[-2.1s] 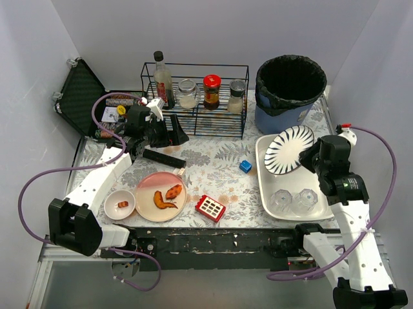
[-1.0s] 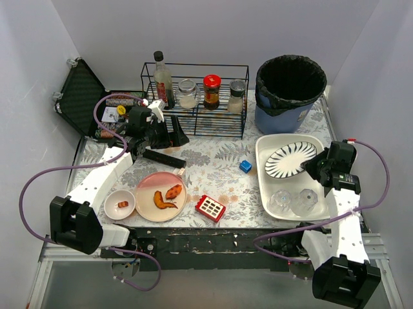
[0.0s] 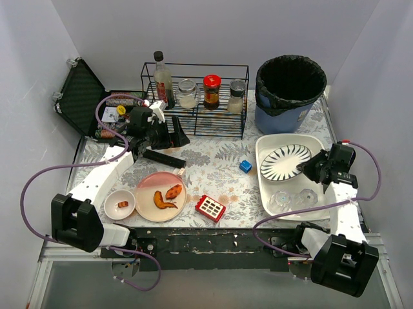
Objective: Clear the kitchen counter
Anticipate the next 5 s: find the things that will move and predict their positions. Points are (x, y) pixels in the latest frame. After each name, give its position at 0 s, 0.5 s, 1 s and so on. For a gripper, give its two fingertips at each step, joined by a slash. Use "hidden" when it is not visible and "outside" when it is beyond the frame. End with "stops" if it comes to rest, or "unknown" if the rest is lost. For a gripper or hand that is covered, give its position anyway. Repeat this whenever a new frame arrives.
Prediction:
robot's left gripper: (171, 143)/(189, 141) (171, 146)/(190, 143) (172, 147)/(190, 144) (173, 149)/(190, 145) (173, 149)/(190, 146) (173, 149)/(190, 146) (169, 147)/(188, 143) (150, 147)/(169, 137) (136, 163)/(152, 154) stops
robot's right gripper: (299, 166)/(300, 167) (297, 166)/(298, 167) (297, 166)/(298, 167) (293, 175)/(298, 181) (294, 176)/(302, 186) (298, 177)/(310, 189) (318, 155)/(332, 168) (266, 134)/(282, 140) (198, 164)/(211, 163) (187, 187)/(196, 185) (184, 191)/(192, 190)

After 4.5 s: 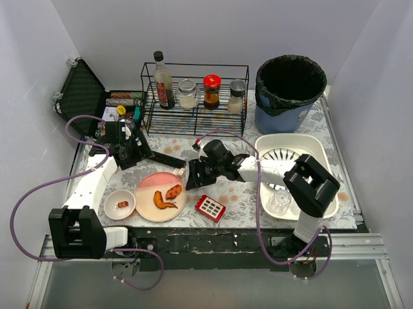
pink and cream plate: (161, 196) (161, 196) (161, 197) (160, 198) (167, 195) (186, 182) (199, 177) stops
curved chicken wing: (163, 202) (163, 202) (163, 202) (163, 203) (170, 200) (188, 187) (199, 183) stops
orange chicken drumette: (174, 192) (174, 192) (173, 192) (173, 193) (181, 192) (200, 181) (212, 178) stops
black microphone: (160, 158) (160, 158) (160, 158) (160, 158) (161, 155) (165, 143) (166, 140) stops
small cream toy brick: (179, 172) (179, 172) (179, 172) (179, 172) (182, 169) (194, 155) (196, 150) stops
robot's left gripper: (136, 163)/(153, 155) (136, 164)/(154, 155) (137, 164)/(154, 155) (137, 165)/(154, 155) (138, 165)/(155, 156) (150, 168)/(166, 162) (159, 173)/(173, 168) (167, 179)/(177, 175) (172, 179)/(178, 176) (174, 179)/(178, 177) (175, 177)/(176, 177)
robot's right gripper: (186, 188)/(195, 185) (184, 191)/(191, 189) (182, 189)/(186, 188) (184, 189)/(184, 189) (193, 186)/(193, 186) (213, 177)/(213, 177) (225, 176)/(225, 176) (224, 176)/(224, 176) stops

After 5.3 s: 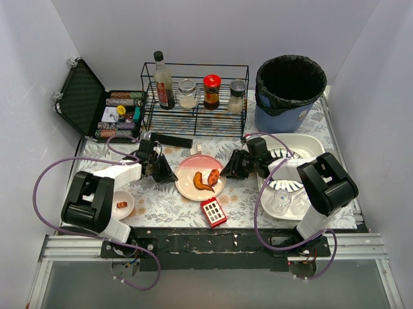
pink and cream plate: (200, 178) (201, 178) (202, 175) (204, 174) (205, 174) (205, 174) (204, 173) (200, 171) (200, 170) (204, 158) (211, 139)
curved chicken wing: (201, 183) (203, 183) (204, 180) (206, 178) (206, 179) (206, 179) (204, 178) (199, 177) (198, 176) (202, 164) (209, 146)
orange chicken drumette: (213, 177) (214, 176) (215, 173) (216, 171) (215, 171) (214, 172) (211, 171) (207, 170) (206, 168) (210, 157) (218, 139)
robot's left gripper: (177, 179)/(178, 179) (179, 180)/(179, 179) (180, 180)/(180, 179) (182, 180)/(183, 179) (183, 180)/(184, 179) (183, 180)/(184, 179) (182, 180)/(183, 179) (176, 175)/(183, 169) (168, 164)/(178, 155) (161, 166)/(174, 156) (158, 167)/(172, 157)
robot's right gripper: (220, 174)/(225, 176) (222, 174)/(225, 175) (222, 170)/(224, 171) (222, 168)/(224, 169) (220, 169)/(223, 171) (219, 171)/(221, 172) (216, 169)/(218, 171) (213, 169)/(214, 170) (213, 169)/(214, 170) (216, 160)/(217, 161) (226, 139)/(226, 141)

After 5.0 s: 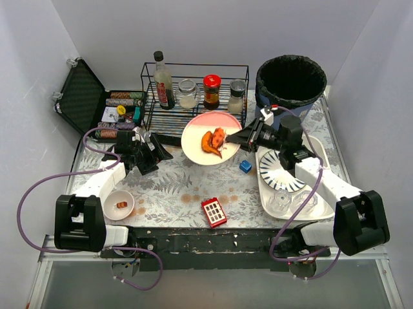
pink and cream plate: (212, 138) (248, 109) (284, 81) (298, 78) (311, 74) (319, 71) (305, 58) (306, 56) (292, 73) (277, 101) (274, 131)
curved chicken wing: (209, 145) (243, 113) (276, 84) hidden hidden hidden hidden hidden hidden hidden hidden
orange chicken drumette: (218, 138) (254, 109) (289, 83) (292, 84) (294, 86) (297, 88) (290, 80) hidden hidden hidden hidden
robot's right gripper: (227, 137)/(227, 139) (257, 104)/(257, 107) (296, 88)/(296, 90) (317, 75)/(317, 78) (326, 71)/(327, 73) (332, 66)/(334, 68) (322, 50)/(326, 51) (307, 47)/(311, 47) (309, 46)/(312, 47) (292, 93)/(294, 94) (288, 131)/(290, 132)

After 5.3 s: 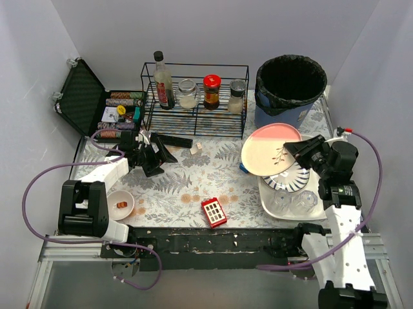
pink and cream plate: (272, 149) (276, 151) (283, 156) (289, 163) (288, 163) (287, 164) (287, 165) (286, 166) (286, 169) stops
robot's right gripper: (286, 143)/(288, 145) (291, 146)/(292, 149) (297, 156)/(298, 159) (303, 162)/(304, 165) (306, 162)/(307, 165) (301, 163)/(302, 165) (298, 164)/(300, 166) (299, 165)/(301, 168) (295, 168)/(300, 176) (294, 170)/(301, 179) (296, 169)/(305, 181)

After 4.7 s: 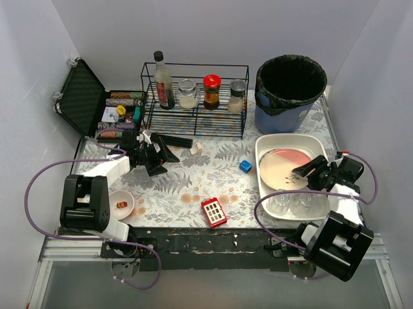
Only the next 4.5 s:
robot's left gripper: (167, 170)/(179, 160) (167, 170)/(179, 160) (167, 170)/(179, 160) (161, 161)/(174, 150) (131, 161)/(147, 145) (119, 185)/(134, 170) (123, 194)/(135, 184) (127, 196)/(137, 188) (132, 198)/(138, 192) (137, 194)/(138, 193)
robot's right gripper: (295, 169)/(302, 179) (297, 169)/(307, 181) (304, 168)/(315, 181) (310, 152)/(324, 165) (257, 140)/(274, 145) (240, 153)/(256, 156) (239, 158)/(256, 160) stops

